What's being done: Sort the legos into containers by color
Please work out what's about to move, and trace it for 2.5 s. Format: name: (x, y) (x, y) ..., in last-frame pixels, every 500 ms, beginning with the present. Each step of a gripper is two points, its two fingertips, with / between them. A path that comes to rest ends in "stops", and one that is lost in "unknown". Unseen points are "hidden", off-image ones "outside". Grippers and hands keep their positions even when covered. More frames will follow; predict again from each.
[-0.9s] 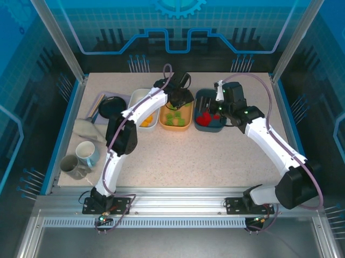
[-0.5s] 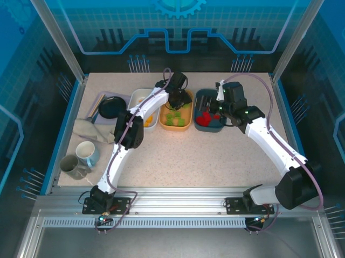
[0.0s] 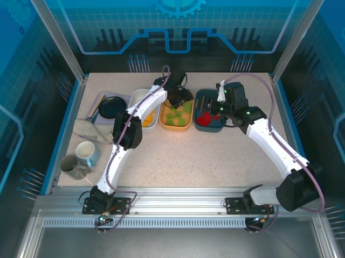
robot's left gripper: (182, 105)/(190, 100) (153, 109)/(165, 103) (130, 130)/(149, 122) (98, 131)/(119, 127) (103, 131)/(122, 126) (109, 124)/(127, 122)
robot's right gripper: (200, 103)/(213, 105) (204, 111)/(218, 108) (206, 127)/(224, 124) (231, 131)/(252, 131) (223, 124)/(241, 122) (222, 124)/(240, 121)

